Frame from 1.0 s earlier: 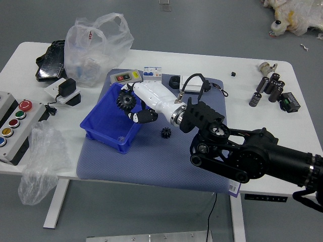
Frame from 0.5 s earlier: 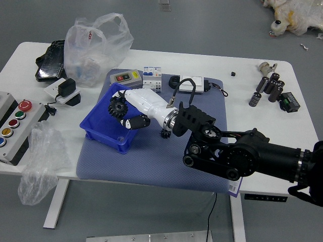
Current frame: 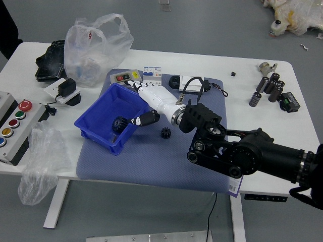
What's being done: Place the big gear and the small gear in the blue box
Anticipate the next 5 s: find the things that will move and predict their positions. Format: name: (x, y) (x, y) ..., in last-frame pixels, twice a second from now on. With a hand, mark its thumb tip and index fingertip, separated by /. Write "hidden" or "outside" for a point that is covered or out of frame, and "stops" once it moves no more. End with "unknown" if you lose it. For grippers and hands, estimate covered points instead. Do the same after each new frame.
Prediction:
small black gear: (166, 133) (166, 133) (166, 133) (165, 135) (158, 114) (118, 104) (120, 115) (125, 124) stops
white and black robot hand: (129, 121)/(125, 82) (154, 129)/(154, 98) (163, 141)/(164, 127) (165, 141)/(164, 129) (159, 121)/(156, 108) (123, 112)/(115, 98) (124, 118)/(116, 104) (133, 111)/(126, 93) (172, 80)/(173, 59) (250, 87)/(242, 64) (282, 71)/(260, 69)
human hand on the left: outside (7, 29)/(6, 35) (159, 23)/(154, 27) (134, 38)/(133, 43) (180, 35)/(176, 33) (201, 40)/(200, 45) outside outside outside outside outside
human hand on the right: outside outside outside outside outside (255, 31)/(255, 34) (222, 49)/(226, 51) (113, 24)/(117, 28) (42, 28)/(46, 32) outside outside

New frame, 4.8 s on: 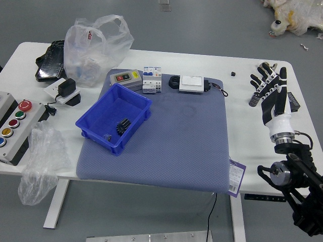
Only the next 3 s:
white and black robot hand: (284, 68)/(263, 64) (280, 75)/(255, 77) (271, 73)/(232, 68) (270, 73)/(223, 66) (264, 76)/(217, 71) (258, 76)/(214, 74) (258, 76)/(215, 76)

